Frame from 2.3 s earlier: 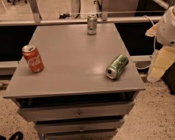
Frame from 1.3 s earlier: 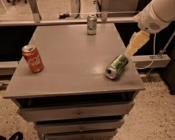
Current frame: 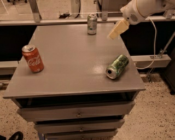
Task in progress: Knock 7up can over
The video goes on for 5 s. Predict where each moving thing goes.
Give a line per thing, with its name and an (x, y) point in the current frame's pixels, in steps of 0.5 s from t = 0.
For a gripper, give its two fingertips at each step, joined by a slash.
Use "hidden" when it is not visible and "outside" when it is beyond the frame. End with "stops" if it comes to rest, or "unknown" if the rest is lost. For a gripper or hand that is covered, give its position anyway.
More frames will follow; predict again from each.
white and green 7up can: (92, 24) (92, 24) (92, 24) (92, 24) (92, 24) (91, 24) (93, 24) (97, 21) (100, 22) (101, 26) (102, 32)
robot gripper with yellow fingers: (109, 38)/(120, 10) (97, 35)/(109, 14) (89, 34)/(101, 16) (84, 32)/(95, 17) (83, 29)/(92, 16) (84, 26)/(90, 18) (87, 24)/(92, 19) (91, 22)/(96, 16) (95, 24)/(99, 17) (97, 30)/(100, 21) (100, 38)/(98, 28)

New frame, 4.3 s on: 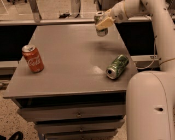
white and green 7up can: (101, 24) (102, 30) (101, 34) (100, 37) (99, 40) (97, 43) (96, 47) (94, 49) (93, 48) stops
robot gripper with yellow fingers: (97, 27)/(100, 18) (99, 35)/(99, 25) (100, 40)/(98, 29) (100, 43)/(97, 32) (100, 47)/(96, 36) (98, 50)/(93, 38) (97, 53)/(89, 40) (100, 57)/(86, 40) (104, 59)/(84, 38) (105, 59)/(85, 37) (106, 57)/(88, 34)

